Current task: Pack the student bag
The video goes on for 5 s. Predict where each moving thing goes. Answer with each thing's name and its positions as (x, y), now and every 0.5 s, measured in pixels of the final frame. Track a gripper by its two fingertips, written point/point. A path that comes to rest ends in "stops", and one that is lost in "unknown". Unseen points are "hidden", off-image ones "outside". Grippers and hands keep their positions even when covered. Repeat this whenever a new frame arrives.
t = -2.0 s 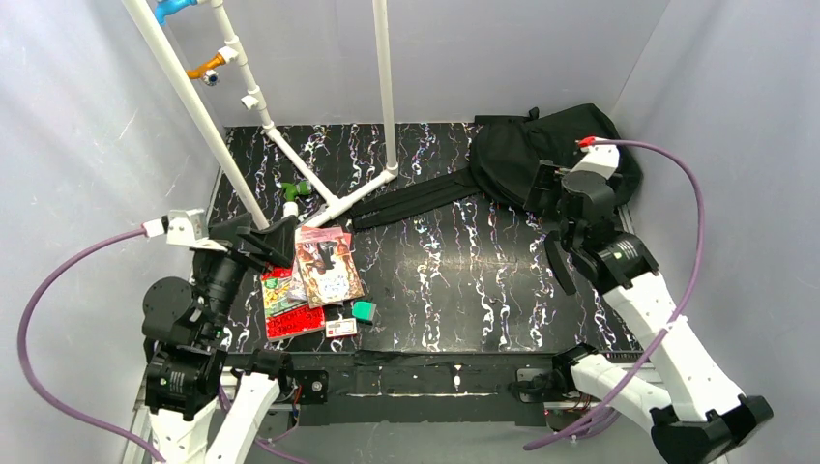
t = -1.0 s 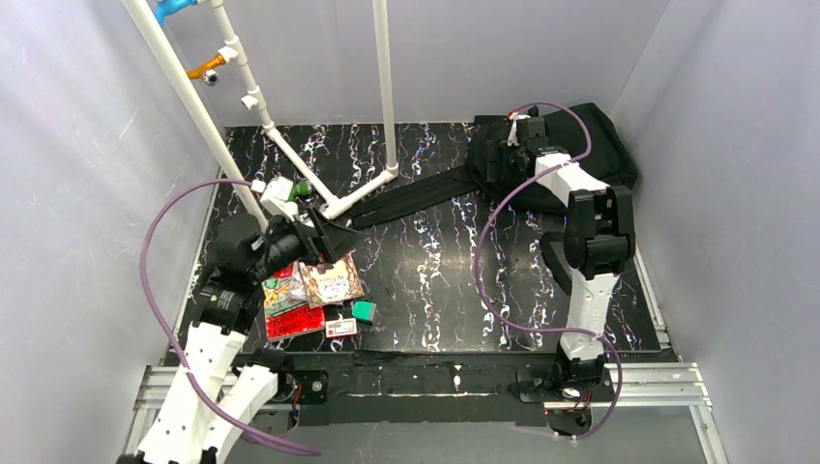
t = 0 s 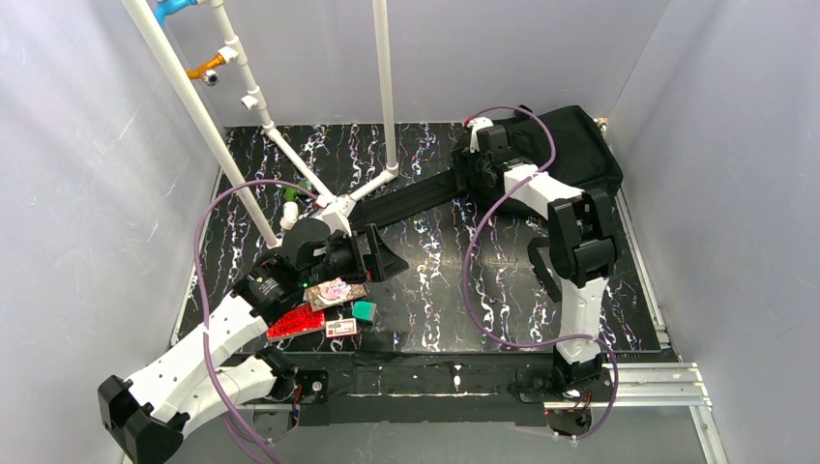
black backpack: (543, 162) (551, 152) (552, 123) (497, 173) (473, 242) (474, 244) (471, 250) (464, 257) (465, 261) stops
left gripper: (407, 265)/(381, 281) (407, 266)/(380, 281) (412, 265)/(385, 277) (413, 259)/(388, 279) (415, 249)/(395, 282) (412, 271)/(396, 291) (411, 284)/(397, 298) (416, 290)/(402, 300) (435, 270)/(421, 279) (453, 249)/(440, 257) (455, 254)/(442, 261)
right gripper: (456, 159)/(463, 188) (484, 133)/(487, 146) (530, 58)/(533, 71) (463, 162)/(469, 175) (462, 304)/(475, 317) (456, 258)/(460, 300) (469, 233)/(469, 272) (484, 225)/(480, 260) (489, 241)/(486, 267) (494, 255)/(492, 272) (488, 258)/(488, 273)

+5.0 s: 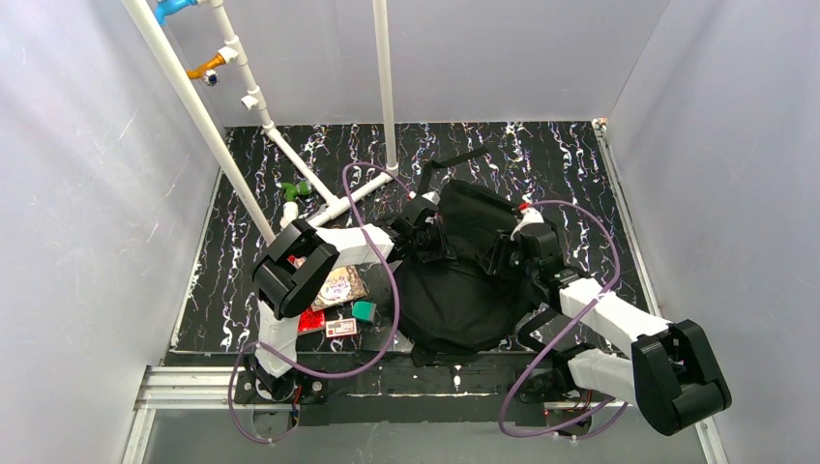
left gripper: (455, 254)/(442, 261) (459, 257)/(446, 265) (466, 252)/(451, 261) (457, 257)/(446, 265) (444, 261)/(437, 268) (443, 261)/(436, 268) (442, 261)/(435, 268) (442, 261)/(434, 268) (442, 262)/(434, 268) (437, 268)/(429, 275) (426, 283)/(418, 289)
right gripper: (488, 258)/(488, 273) (486, 262)/(486, 278) (478, 267)/(479, 282) (478, 264)/(478, 284) (481, 257)/(480, 285) (483, 259)/(481, 283) (485, 261)/(483, 280) (481, 261)/(481, 279) (476, 260)/(479, 276) (460, 250)/(462, 262) (458, 243)/(460, 254)

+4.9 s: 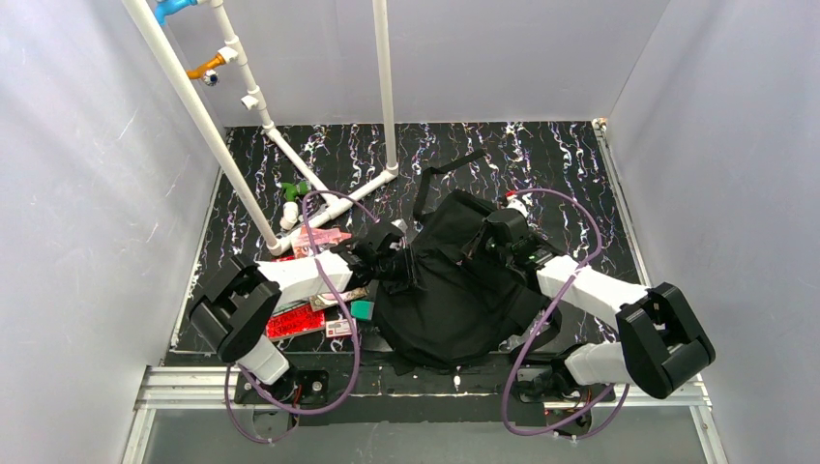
black backpack: (461, 279) (466, 260) (462, 254) (466, 262) (462, 265) (465, 268) stops
left gripper: (424, 285)/(415, 291) (434, 277)/(426, 282) (437, 278)/(429, 283) (432, 269)/(425, 274) (436, 257)/(428, 263) (446, 247)/(438, 254) (443, 250)/(436, 257) (442, 251)/(434, 259) (440, 251)/(433, 259) (442, 250)/(434, 257) (443, 225)/(441, 250)
right gripper: (465, 251)/(468, 261) (431, 216)/(434, 227) (465, 190)/(459, 221) (469, 238)/(467, 268) (469, 260)/(469, 282) (472, 260)/(474, 281) (468, 243)/(471, 267) (454, 244)/(460, 261) (443, 246)/(450, 260) (447, 238)/(453, 251) (474, 235)/(479, 244)

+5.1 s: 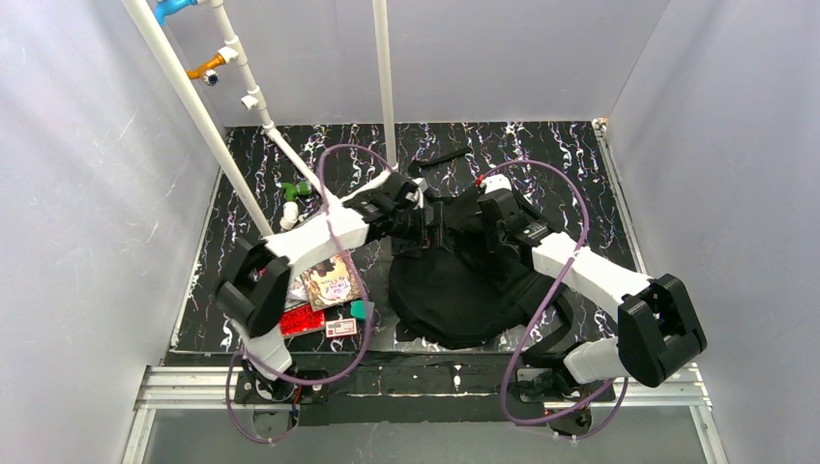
small green block: (361, 309) (361, 309) (361, 310) (410, 288) (463, 264) (471, 260) (477, 261) (477, 263) (478, 264) stops
left gripper: (443, 218)/(442, 247) (387, 255)/(384, 290) (378, 301)/(351, 307) (421, 281)/(399, 289) (469, 255)/(454, 267) (476, 249)/(461, 263) (475, 244)/(455, 262) (472, 246)/(456, 258) (474, 244)/(459, 257) (480, 252)/(466, 262) (467, 252)/(457, 268)

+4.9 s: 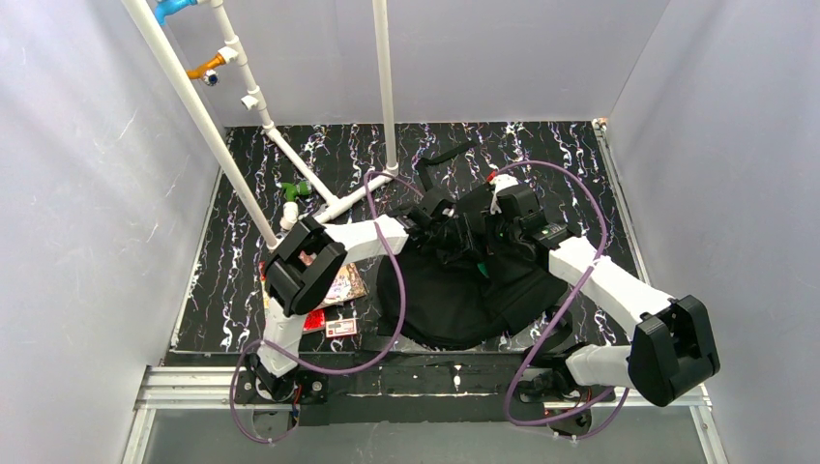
small white and red box: (341, 327) (341, 327) (341, 327) (341, 327) (341, 327) (341, 327) (345, 327) (389, 285) (439, 271) (467, 264) (470, 262)
left gripper: (478, 254)/(465, 265) (429, 246)/(427, 278) (370, 302)/(346, 325) (349, 311)/(333, 335) (337, 315)/(327, 340) (336, 316)/(328, 339) (340, 318)/(333, 336) (386, 275)/(377, 289) (440, 261)/(429, 272) (469, 254)/(457, 263) (474, 249)/(458, 261)

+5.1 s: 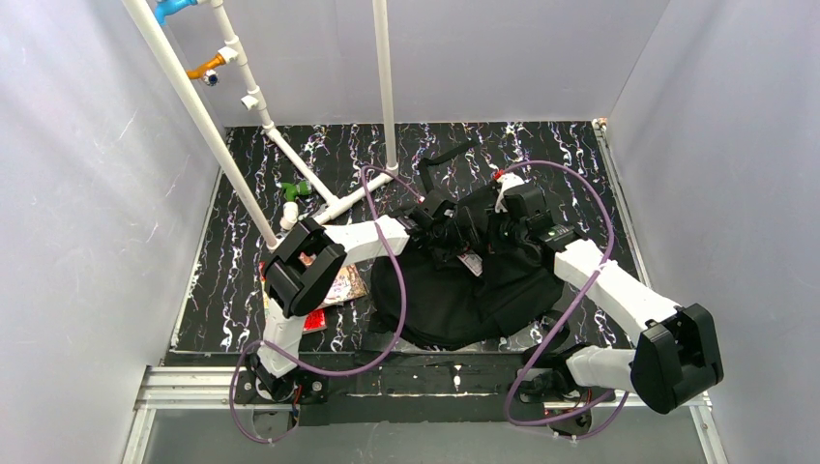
left gripper: (474, 249)/(457, 261) (468, 247)/(451, 266) (461, 256)/(451, 265) (475, 242)/(465, 252) (457, 258)/(446, 266) (466, 263)/(455, 270) stops

